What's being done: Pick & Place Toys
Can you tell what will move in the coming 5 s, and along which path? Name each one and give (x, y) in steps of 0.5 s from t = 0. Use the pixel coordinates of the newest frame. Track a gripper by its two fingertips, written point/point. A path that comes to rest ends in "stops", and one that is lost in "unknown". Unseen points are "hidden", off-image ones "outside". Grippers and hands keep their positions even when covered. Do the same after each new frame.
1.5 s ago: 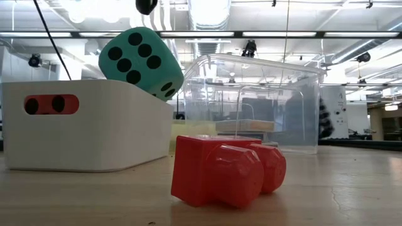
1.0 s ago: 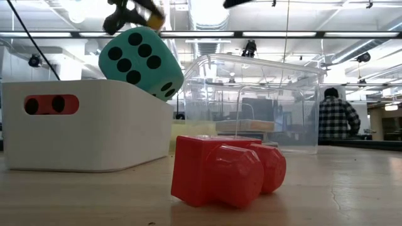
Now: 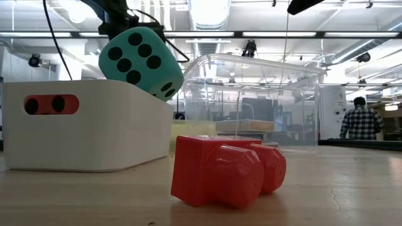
robot's left gripper: (134, 112)/(137, 111) (135, 124)/(138, 124) (136, 129)/(140, 128) (136, 129)/(139, 129) (132, 129)/(141, 129) (128, 114)/(138, 111) (121, 89)/(133, 79) (107, 67)/(114, 47) (103, 43)/(106, 13) (98, 39)/(98, 7) (97, 39)/(97, 8)
robot's right gripper: outside/(292, 12) outside/(294, 16) outside/(295, 20) outside/(295, 21) outside/(295, 21) outside/(292, 23) outside/(258, 32) (282, 29)/(237, 53) (252, 86)/(210, 90) (258, 163)/(215, 148) (242, 158)/(230, 154)

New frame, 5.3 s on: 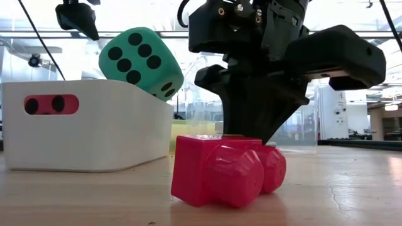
orange toy block: hidden (242, 95) hidden hidden hidden hidden hidden hidden (181, 1) hidden hidden
robot's left gripper: (97, 39)/(97, 8) (122, 22)/outside outside outside outside outside outside outside outside (154, 63)/(160, 59) (148, 101)/(153, 99)
robot's right gripper: (241, 157)/(232, 154) (258, 89)/(249, 91) outside outside outside outside outside outside outside (238, 3)/(250, 12) (282, 38)/(288, 46)

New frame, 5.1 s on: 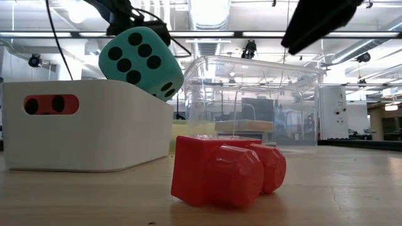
robot's left gripper: (147, 107)/(152, 105) (145, 122)/(150, 121) (145, 127)/(149, 126) (145, 130)/(149, 129) (141, 132)/(147, 131) (140, 132)/(150, 130) (129, 114)/(141, 110) (125, 78)/(133, 62) (95, 48)/(94, 18) (86, 43)/(81, 8) (85, 43)/(81, 8)
robot's right gripper: (285, 46)/(291, 53) (291, 62)/(297, 65) (293, 66)/(299, 68) (293, 66)/(298, 68) (293, 67)/(299, 68) (295, 67)/(300, 69) (295, 67)/(296, 67) outside/(258, 13) (309, 73)/(237, 86) (280, 169)/(211, 149) (276, 201)/(218, 175)

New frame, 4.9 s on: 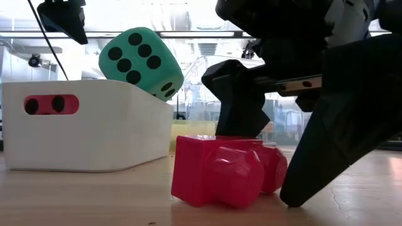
robot's left gripper: (85, 43)/(81, 8) (85, 43)/(81, 8) outside outside outside outside outside outside outside (149, 38)/(154, 31) (138, 94)/(144, 92)
robot's right gripper: (281, 203)/(216, 174) (259, 186)/(227, 173) outside outside outside outside outside outside outside outside/(227, 3) (261, 15)/(274, 23)

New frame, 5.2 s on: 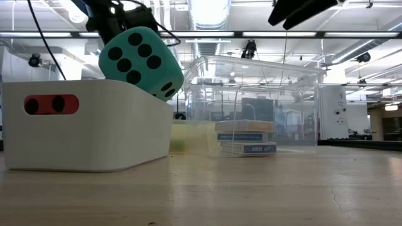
robot's left gripper: (142, 104)/(148, 102) (141, 125)/(146, 124) (141, 130)/(147, 128) (141, 130)/(147, 128) (140, 131)/(148, 128) (137, 132)/(151, 127) (134, 131)/(152, 124) (130, 126)/(148, 119) (133, 104)/(149, 95) (125, 99)/(142, 84) (132, 41)/(133, 39)
robot's right gripper: (271, 24)/(284, 28) (291, 50)/(298, 45) (292, 58)/(300, 51) (291, 58)/(299, 51) (291, 58)/(299, 51) (291, 58)/(299, 51) (292, 59)/(300, 52) (292, 59)/(300, 52) (291, 59)/(299, 52) (287, 48)/(294, 45) (294, 12)/(294, 12)

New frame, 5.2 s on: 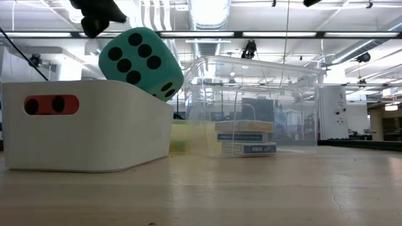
robot's left gripper: (126, 24)/(126, 22) (117, 50)/(116, 49) (114, 31)/(112, 29) (98, 25)/(95, 22) (96, 38)/(94, 35) (97, 54)/(95, 52) (100, 57)/(98, 55) (107, 81)/(106, 79) (106, 86)/(104, 84) stops
robot's right gripper: (305, 4)/(305, 4) outside (317, 19)/(317, 20) outside (350, 2)/(349, 3) outside (378, 16)/(376, 17) (344, 39)/(343, 40) stops

